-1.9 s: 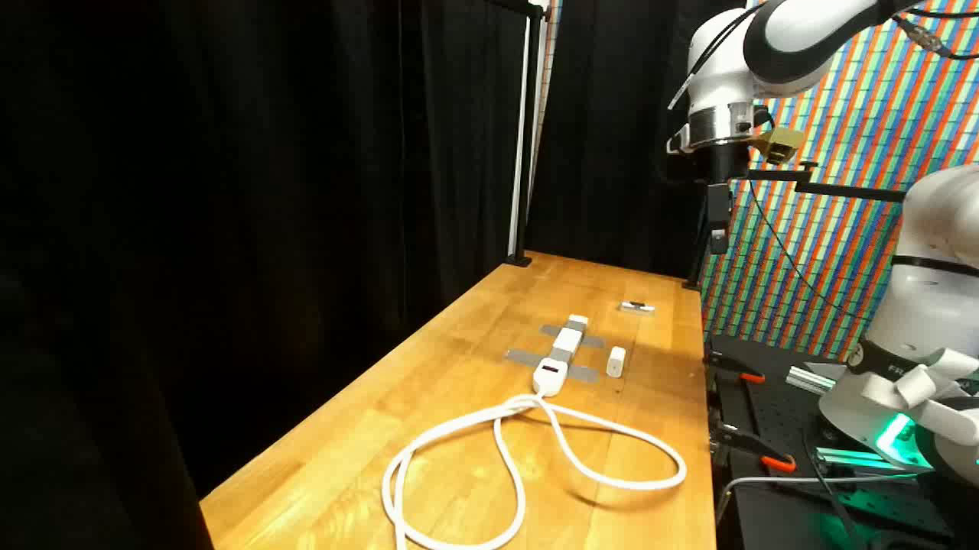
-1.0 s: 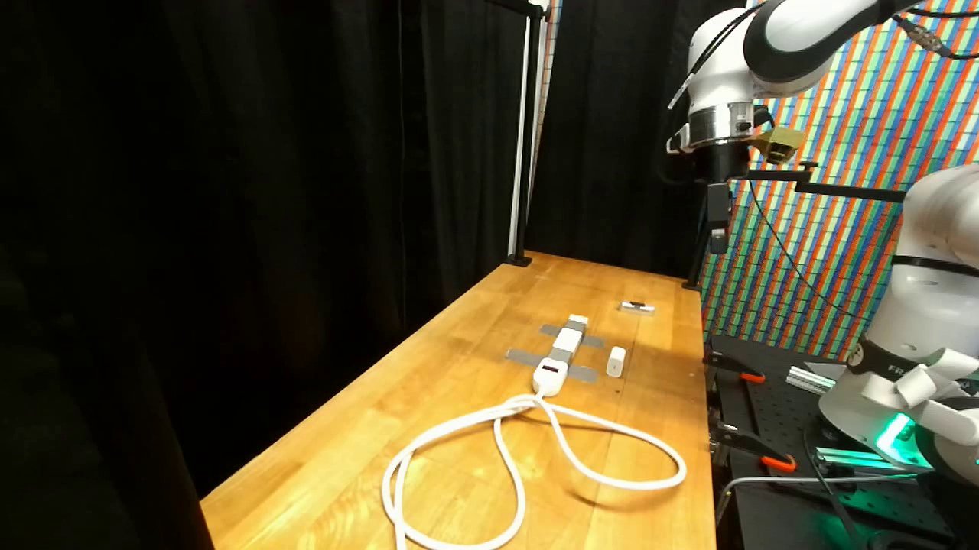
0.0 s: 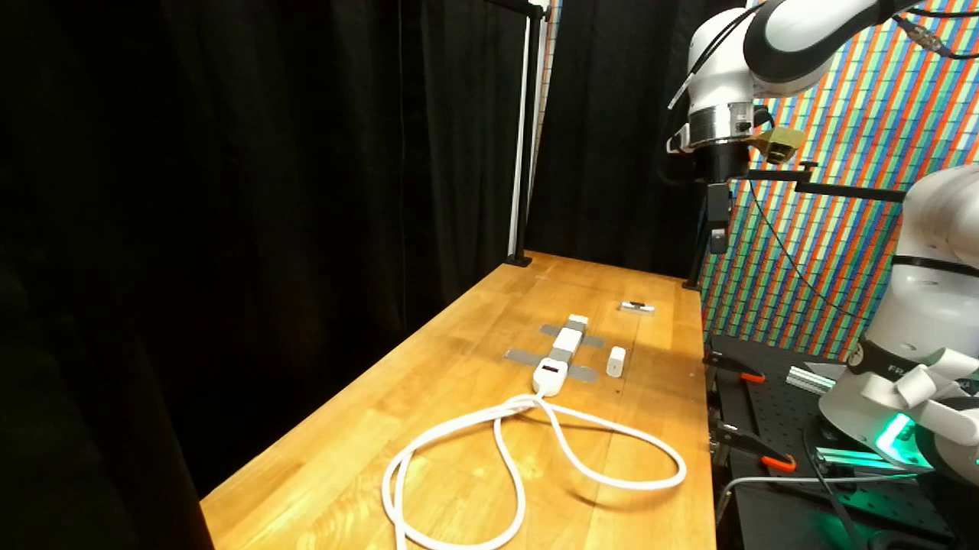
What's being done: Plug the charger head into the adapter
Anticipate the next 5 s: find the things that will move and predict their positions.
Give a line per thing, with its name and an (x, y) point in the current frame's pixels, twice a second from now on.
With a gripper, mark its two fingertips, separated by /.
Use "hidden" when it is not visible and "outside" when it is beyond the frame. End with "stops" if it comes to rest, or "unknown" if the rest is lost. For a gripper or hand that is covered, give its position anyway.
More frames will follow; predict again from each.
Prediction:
white charger head: (615, 362) (615, 362) (615, 362) (615, 362) (615, 362) (615, 362) (615, 362) (615, 362) (613, 361) (621, 349) (633, 317)
gripper: (721, 248)/(719, 253) (719, 257)/(709, 264) (673, 268)/(641, 277) (644, 300)/(602, 308) (640, 331)/(596, 339) (637, 356)/(594, 363) (636, 368)/(595, 373) (629, 367)/(599, 371) (618, 369)/(604, 370) (622, 363)/(608, 365) (646, 329)/(634, 333)

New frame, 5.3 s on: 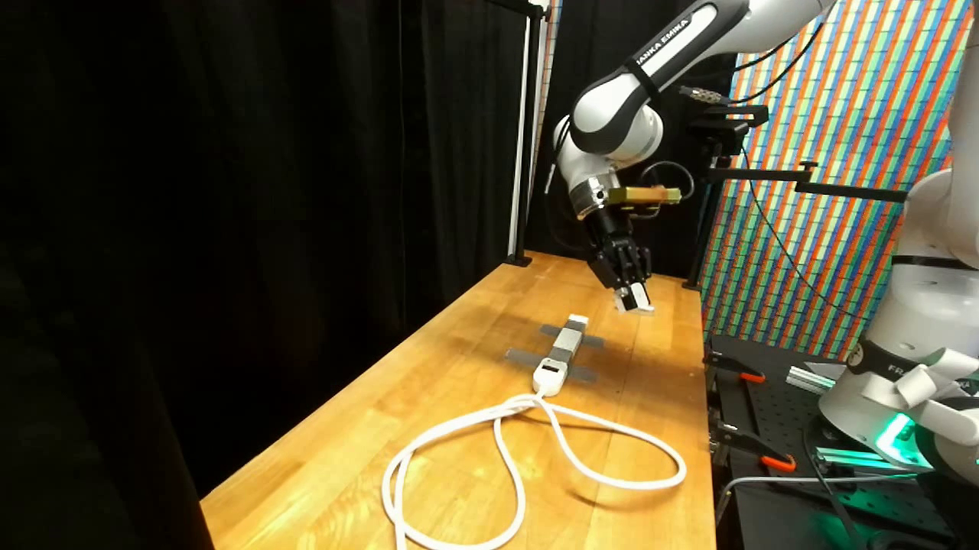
white charger head: (638, 295) (619, 302) (599, 309) (583, 318) (580, 322) stops
gripper: (645, 305)/(635, 308) (638, 284)/(630, 286) (617, 308)/(610, 310) (595, 324)/(589, 328) (591, 327)/(585, 332) (592, 327)/(587, 330) (588, 329)/(584, 334) (589, 330)/(584, 334) (588, 329)/(584, 335) (587, 329)/(583, 334) (589, 329)/(580, 342)

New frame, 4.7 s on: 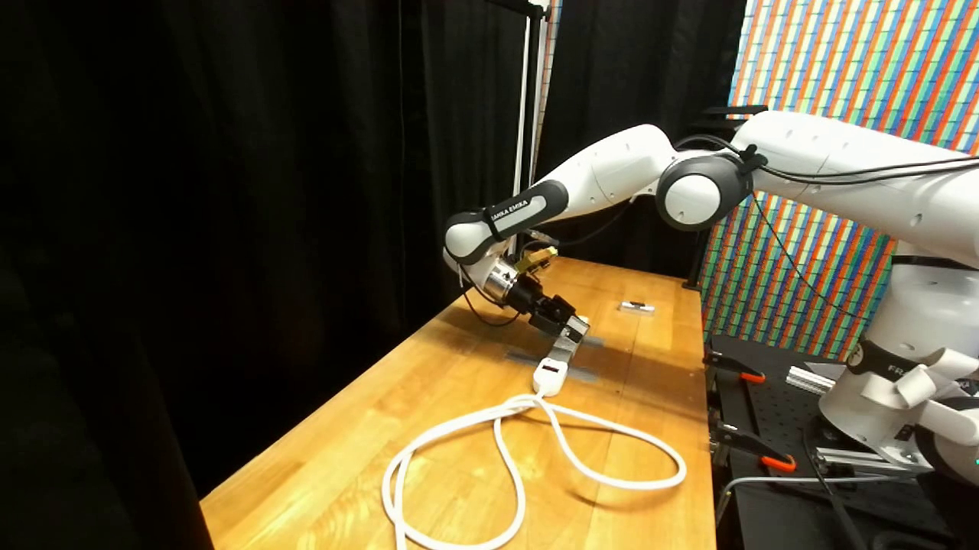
gripper: (589, 329)/(582, 338) (587, 326)/(576, 341) (582, 326)/(572, 342) (579, 325)/(570, 341) (573, 315)/(563, 330) (546, 289)/(534, 303) (517, 276)/(502, 289) (521, 281)/(504, 293) (538, 289)/(524, 299) (565, 305)/(561, 309) (609, 320)/(606, 323)

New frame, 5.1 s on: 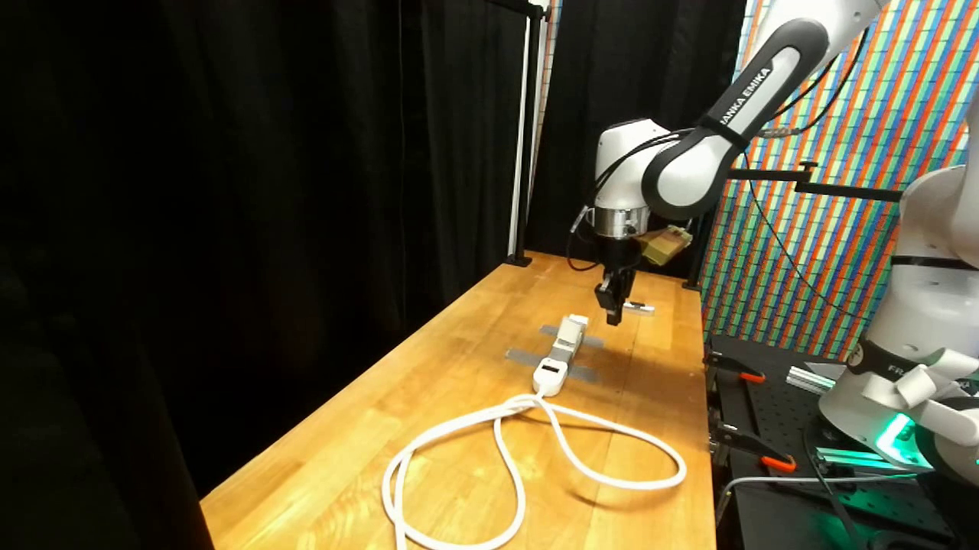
gripper: (614, 321)/(612, 324) (613, 307)/(610, 309) (598, 302)/(595, 303) (582, 304)/(580, 305) (577, 311)/(575, 313) (575, 318)/(573, 319) (573, 322)/(571, 323) (571, 326)/(569, 327) (569, 331)/(566, 332) stops

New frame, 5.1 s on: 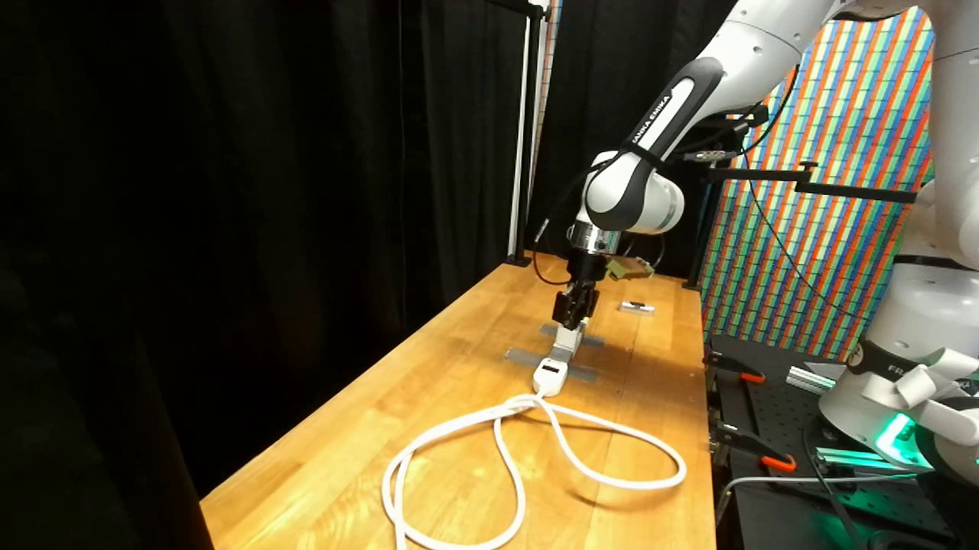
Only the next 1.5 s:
gripper: (570, 335)/(567, 336) (570, 337)/(567, 338) (581, 332)/(568, 337) (594, 308)/(581, 320)

